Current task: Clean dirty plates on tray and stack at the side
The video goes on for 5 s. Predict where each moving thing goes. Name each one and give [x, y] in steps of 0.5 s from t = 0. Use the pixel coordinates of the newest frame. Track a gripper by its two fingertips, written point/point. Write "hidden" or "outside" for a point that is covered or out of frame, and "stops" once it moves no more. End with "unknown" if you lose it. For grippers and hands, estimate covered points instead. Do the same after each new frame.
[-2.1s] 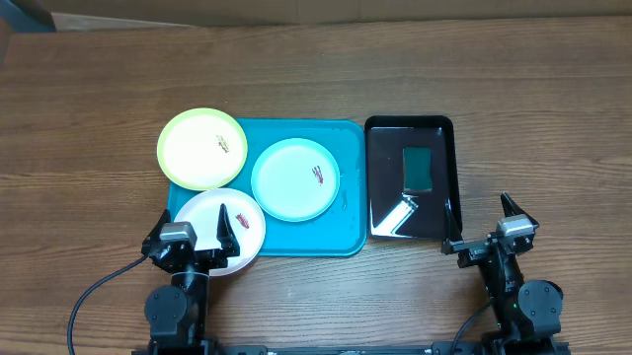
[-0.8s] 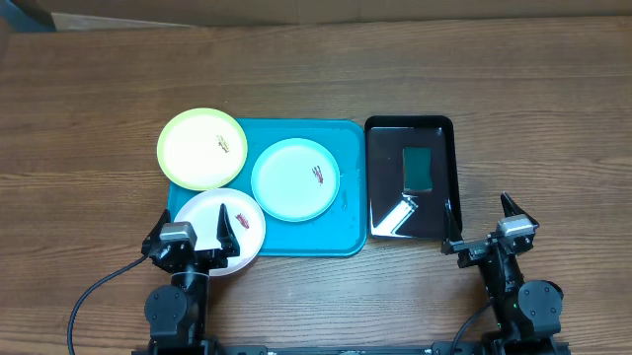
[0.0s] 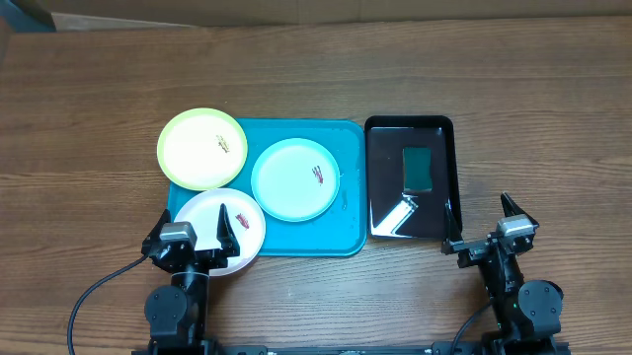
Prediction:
robot's left gripper: [170, 211]/[222, 206] [170, 211]/[222, 206] [170, 211]/[222, 206] [170, 211]/[222, 206] [170, 211]/[222, 206] [170, 211]/[222, 206] [170, 211]/[222, 206] [170, 211]/[222, 206] [188, 211]/[240, 216] [198, 181]/[251, 184] [221, 162]/[264, 152]
robot's right gripper: [447, 207]/[501, 195] [447, 207]/[501, 195] [447, 207]/[501, 195] [447, 207]/[501, 195] [447, 207]/[501, 195] [447, 207]/[501, 195] [447, 207]/[501, 195] [447, 207]/[501, 195] [447, 207]/[500, 195] [455, 205]/[506, 196] [454, 160]/[508, 162]

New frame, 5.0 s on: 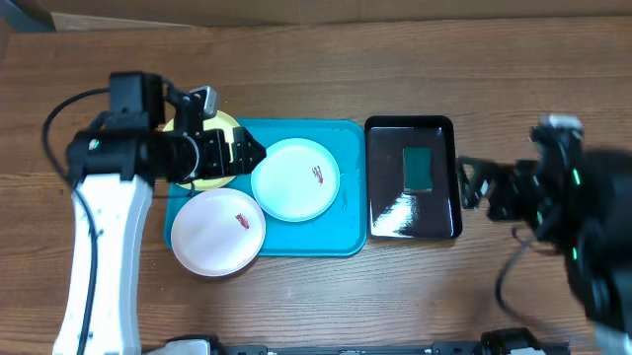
robot's left gripper: [221, 162]/[264, 152] [236, 181]/[273, 165] [241, 201]/[277, 183] [238, 210]/[275, 188] [233, 167]/[280, 155] [225, 130]/[283, 126] [237, 142]/[281, 138] [242, 144]/[281, 141] [241, 142]/[282, 139] [248, 142]/[273, 139] [250, 147]/[270, 144]
robot's right gripper: [454, 160]/[508, 162] [423, 155]/[469, 161] [422, 154]/[468, 162] [426, 155]/[474, 163] [424, 160]/[466, 168] [398, 168]/[439, 170] [404, 162]/[442, 163] [405, 173]/[438, 174] [406, 176]/[431, 177] [421, 180]/[421, 180] [421, 174]/[421, 174]

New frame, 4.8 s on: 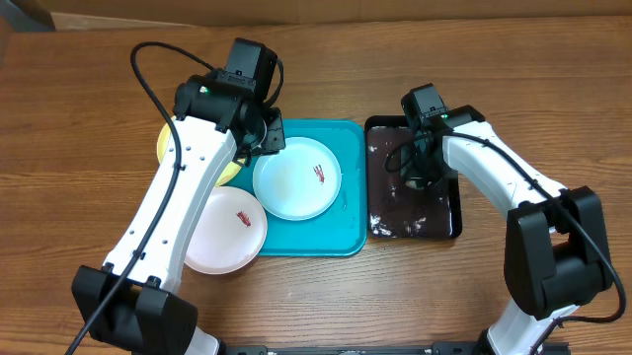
light blue plate: [297, 178] [297, 178] [297, 178] [298, 177] [301, 173] [304, 169] [307, 167] [311, 169] stops
green sponge: [418, 171] [418, 171] [418, 171] [418, 170] [418, 169] [418, 168] [405, 165] [372, 158] [339, 151] [336, 159] [335, 158]
robot's left gripper: [255, 145]/[268, 143] [254, 164]/[275, 161] [245, 173]/[272, 168] [242, 179]/[266, 173] [252, 186]/[260, 184] [261, 179]/[261, 178] [266, 174]/[266, 174] [267, 174]/[267, 174] [275, 175]/[275, 175] stops
robot's right gripper: [421, 174]/[421, 174] [421, 174]/[421, 174] [421, 174]/[421, 174] [421, 174]/[421, 174] [421, 174]/[422, 174] [428, 170]/[428, 170] [419, 172]/[419, 172] [418, 155]/[418, 155] [349, 148]/[349, 148] [348, 162]/[348, 162] [345, 154]/[345, 154]

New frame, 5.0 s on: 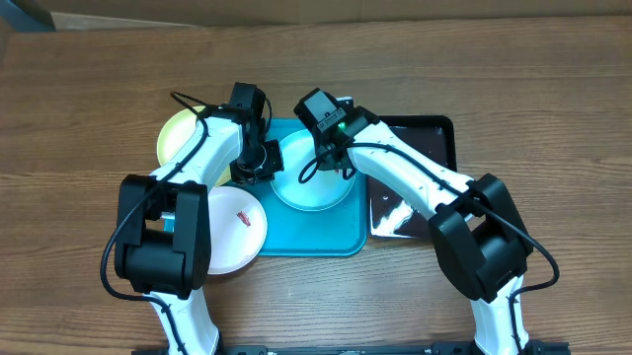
light blue plate: [313, 170] [312, 171] [312, 171] [311, 171] [310, 171] [310, 170] [310, 169] [310, 169] [309, 167] [307, 159] [329, 135]
green sponge: [335, 158] [333, 162] [334, 165] [351, 163] [368, 161] [385, 162] [402, 167] [418, 171] [427, 160] [432, 144] [483, 121]
robot's left gripper: [272, 178]/[272, 178] [272, 179]/[272, 179] [271, 179]/[271, 179] [269, 179]/[269, 179] [270, 179]/[270, 179] [270, 178]/[270, 178] [270, 176]/[270, 176] [268, 177]/[272, 176] [268, 180]/[268, 180] [265, 164]/[265, 164] [278, 137]/[279, 137]
robot's right gripper: [345, 154]/[345, 154] [345, 162]/[345, 162] [338, 166]/[339, 166] [316, 181]/[316, 181] [339, 174]/[339, 174] [408, 170]/[408, 170] [414, 178]/[416, 178] [421, 175]/[422, 175] [425, 174]/[425, 174] [430, 152]/[430, 152] [492, 127]/[492, 127]

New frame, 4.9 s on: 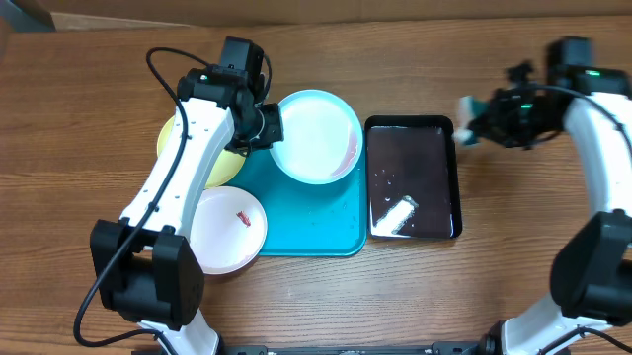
light blue plate: [316, 136] [380, 131] [394, 122] [408, 113] [414, 110] [411, 134] [323, 126] [178, 126] [81, 178] [95, 184] [105, 187]
green sponge: [470, 120] [534, 121] [529, 121] [524, 120] [522, 120] [514, 120] [449, 131] [364, 153] [329, 172] [333, 170] [340, 168]
robot's left gripper: [271, 141]/[272, 141] [336, 126]/[336, 126] [371, 125]/[371, 125] [385, 118]/[385, 118] [387, 114]/[387, 114] [390, 130]/[390, 130] [302, 115]/[302, 115] [123, 148]/[123, 148] [52, 212]/[52, 212] [79, 227]/[85, 213] [95, 174]/[111, 151]
robot's right gripper: [471, 129]/[471, 129] [531, 130]/[531, 130] [530, 130]/[530, 130] [522, 129]/[522, 129] [520, 129]/[520, 129] [519, 129]/[519, 129] [441, 135]/[442, 135] [356, 165]/[356, 165] [337, 181]/[338, 180] [341, 179]/[343, 179] [345, 177]/[347, 177]

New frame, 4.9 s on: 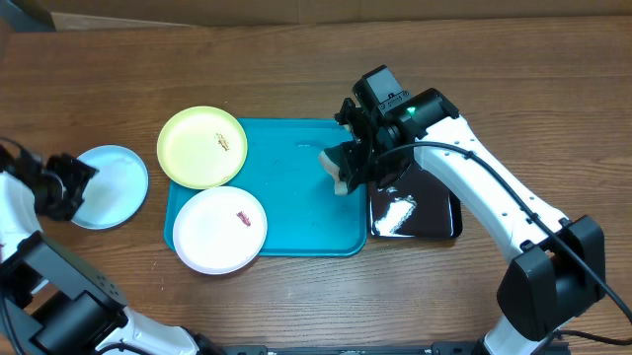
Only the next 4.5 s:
yellow plate: [202, 148] [202, 148] [203, 148] [205, 147] [209, 146] [217, 143] [273, 138] [303, 150] [315, 160] [314, 165]
green sponge: [336, 170] [351, 165] [363, 162] [363, 161] [364, 161] [365, 160] [403, 156] [407, 155] [387, 149] [357, 147]
robot's left gripper: [85, 197]/[99, 170] [139, 157]/[166, 140] [146, 165]/[168, 153] [157, 162]/[171, 155] [161, 162]/[173, 155] [178, 161]/[179, 160] [232, 149]/[232, 149] [274, 155]/[274, 155] [272, 168]/[272, 168] [271, 172]/[271, 171]
robot's right gripper: [344, 178]/[346, 178] [362, 170]/[364, 170] [369, 169]/[371, 168] [368, 167]/[371, 167] [368, 167]/[371, 167] [371, 167]/[373, 166] [408, 162]/[409, 162] [414, 163]/[415, 163] [388, 155]/[388, 155] [361, 150]/[361, 150]

